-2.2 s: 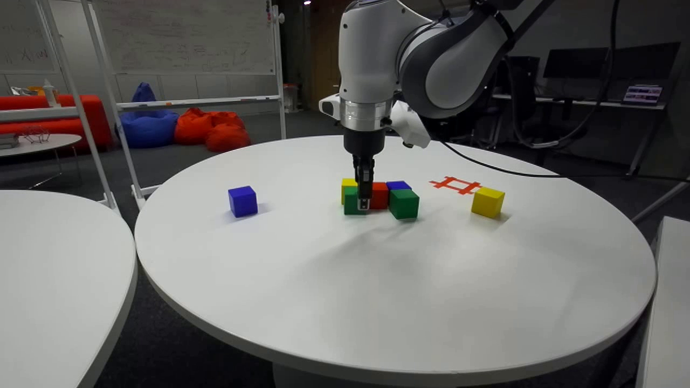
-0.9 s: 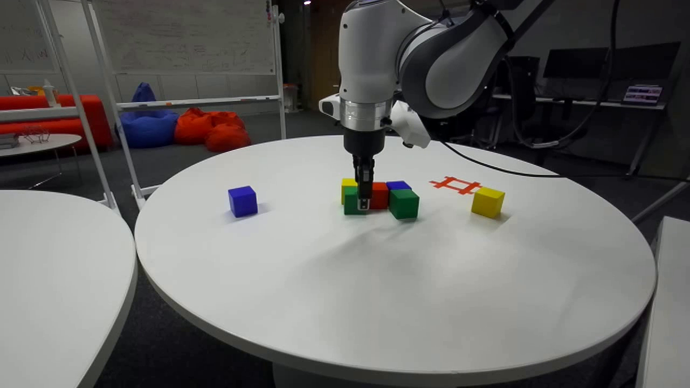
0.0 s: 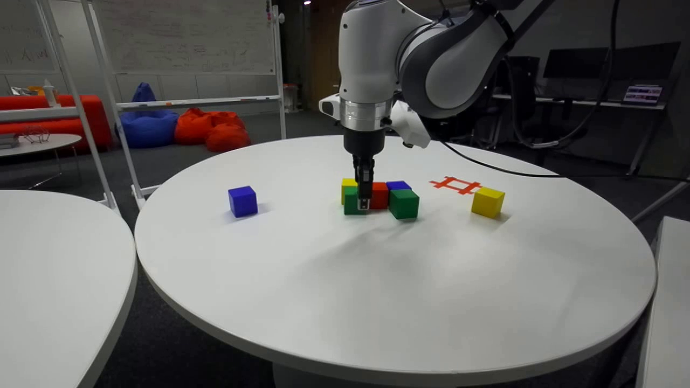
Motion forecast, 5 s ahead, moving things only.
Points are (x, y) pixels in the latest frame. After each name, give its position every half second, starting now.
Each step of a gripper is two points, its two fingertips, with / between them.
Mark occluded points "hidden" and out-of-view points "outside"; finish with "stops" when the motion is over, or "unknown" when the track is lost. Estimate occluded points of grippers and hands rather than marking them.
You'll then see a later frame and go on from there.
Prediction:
gripper: (360, 182)/(363, 208) (354, 188)/(358, 213) (352, 183)/(357, 205) (360, 179)/(368, 199) (361, 181)/(370, 201) (364, 170)/(363, 189) (369, 156)/(362, 170) (375, 152)/(367, 166) (377, 151)/(369, 164) (384, 145)/(373, 156) (387, 134)/(372, 140)

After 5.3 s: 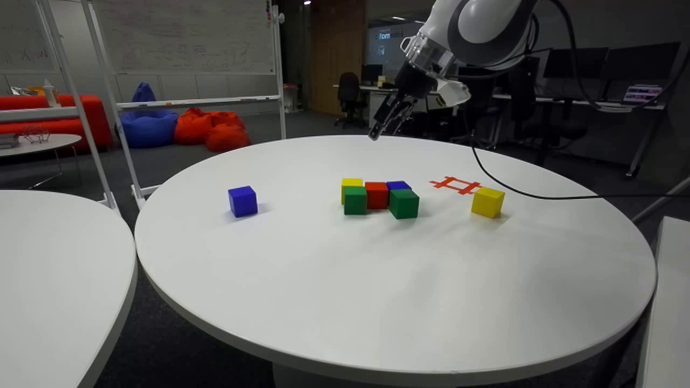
gripper: (388, 133)/(372, 139) (407, 149)/(393, 157) (417, 153)/(403, 162) (416, 153)/(402, 162) (413, 159)/(400, 170) (406, 176)/(397, 191) (404, 177)/(397, 192) (404, 177)/(397, 193) (399, 184)/(396, 202) stops

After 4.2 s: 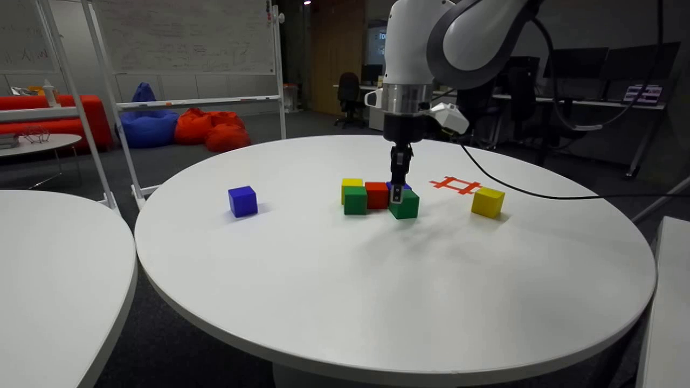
gripper: (398, 185)/(396, 202) (398, 185)/(396, 202) (398, 191)/(401, 211) (394, 199)/(404, 222) (396, 198)/(412, 222) (384, 200)/(404, 223) (374, 213)/(400, 236) (375, 213)/(401, 236) (376, 209)/(398, 232) (363, 189)/(374, 211) (362, 188)/(373, 211)

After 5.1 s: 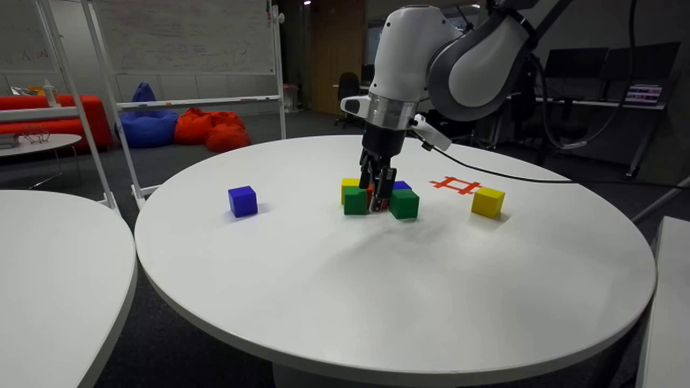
gripper: (363, 189)/(373, 211) (374, 193)/(382, 215) (377, 193)/(384, 214) (381, 192)/(386, 211) (382, 192)/(386, 211) (382, 192)/(386, 211) (378, 189)/(380, 207) (373, 181)/(371, 196) (373, 182)/(372, 197) (383, 195)/(387, 211) (388, 198)/(394, 213)

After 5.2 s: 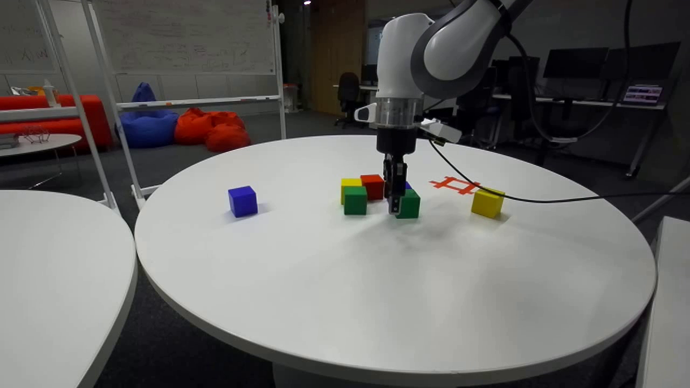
green cube: (406, 204) (406, 204) (414, 205) (421, 206) (433, 208) (441, 211) (446, 213) (448, 215) (459, 228) stops
gripper: (388, 198)/(394, 213) (389, 198)/(394, 213) (399, 196)/(400, 208) (408, 195)/(408, 206) (409, 199)/(410, 211) (435, 217)/(436, 231) (435, 217)/(436, 231) (435, 218)/(438, 233) (451, 222)/(460, 242) (460, 216)/(471, 237) (460, 216)/(471, 237)

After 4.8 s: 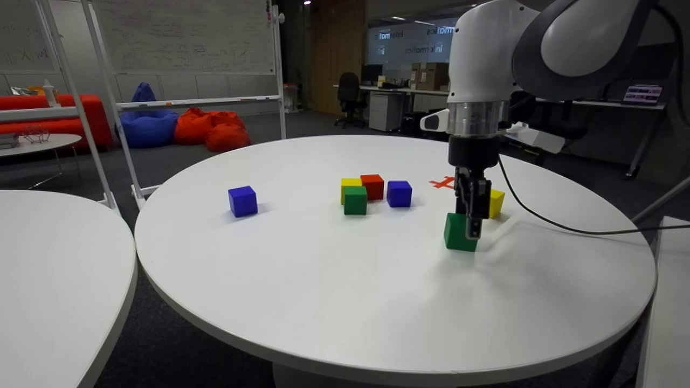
gripper: (460, 216)/(471, 237) (448, 209)/(452, 227) (440, 175)/(434, 186) (446, 162)/(440, 171) (441, 144)/(428, 145) (450, 104)/(434, 94) (454, 97)/(437, 84) (457, 106)/(442, 100) (471, 115)/(461, 122) (471, 110)/(461, 118) (486, 114)/(484, 132)

